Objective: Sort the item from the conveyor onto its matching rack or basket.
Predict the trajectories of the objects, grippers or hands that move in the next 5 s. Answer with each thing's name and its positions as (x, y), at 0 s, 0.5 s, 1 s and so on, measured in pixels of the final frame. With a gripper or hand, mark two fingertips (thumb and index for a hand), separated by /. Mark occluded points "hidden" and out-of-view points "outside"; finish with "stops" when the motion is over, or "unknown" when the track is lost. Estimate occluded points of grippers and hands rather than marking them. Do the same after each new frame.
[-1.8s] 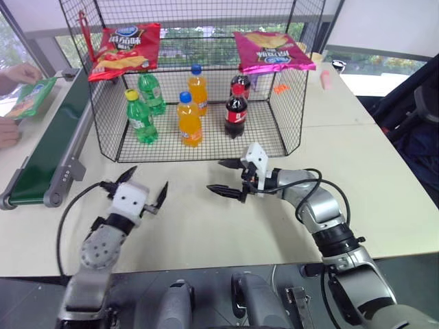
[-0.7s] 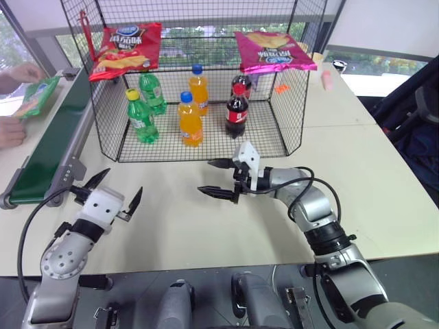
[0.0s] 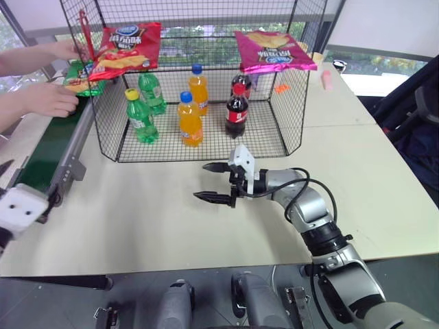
green chip bag: (84, 78) (73, 99) (61, 120) (48, 145) (40, 163) (32, 181) (54, 169) (97, 142) (139, 115) (145, 115) (149, 113)
small pink tube: (327, 80) (327, 80) (327, 80) (327, 80) (325, 79) (324, 78) (322, 78) (320, 77) (317, 76) stops
left gripper: (14, 160)/(57, 185) (9, 179)/(44, 194) (4, 198)/(31, 204) (0, 212)/(19, 209) (3, 210)/(17, 206) (6, 207)/(15, 203) (27, 179)/(33, 177) (72, 139)/(77, 140) (117, 100)/(121, 104) (121, 99)/(125, 103) (124, 99)/(129, 103)
right gripper: (202, 167)/(193, 194) (201, 166)/(192, 194) (200, 166)/(191, 193) (200, 166)/(191, 193) (201, 166)/(192, 194) (202, 167)/(193, 195) (200, 153)/(191, 181) (196, 129)/(188, 159) (192, 105)/(185, 137) (195, 116)/(188, 152) (200, 125)/(191, 162)

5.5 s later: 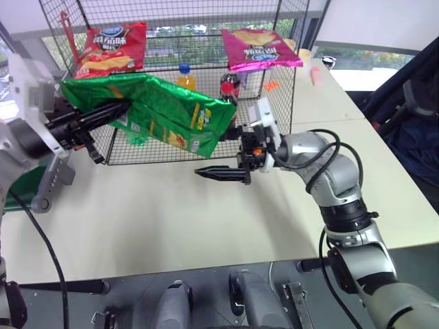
green chip bag: (154, 112) (155, 112) (154, 114) (156, 99) (179, 44) (191, 28) (196, 39) (184, 46) (173, 50) stops
small pink tube: (316, 76) (316, 76) (316, 76) (316, 76) (316, 76) (368, 84) hidden hidden hidden hidden hidden
left gripper: (127, 100)/(132, 104) (128, 100)/(133, 103) (123, 98)/(135, 107) (100, 97)/(134, 116) (81, 121)/(113, 132) (96, 127)/(126, 137) (105, 132)/(135, 140) (107, 137)/(138, 144) stops
right gripper: (204, 134)/(194, 171) (190, 125)/(185, 144) (185, 121)/(182, 126) (188, 107)/(186, 111) (203, 58)/(204, 65) (211, 34)/(213, 40) (206, 38)/(206, 44) (190, 40)/(190, 46) (181, 33)/(178, 53) (185, 32)/(171, 64) (185, 32)/(170, 68)
hand on the right: outside outside outside outside (318, 74)/(319, 81) (367, 80)/(367, 90) outside outside outside outside outside

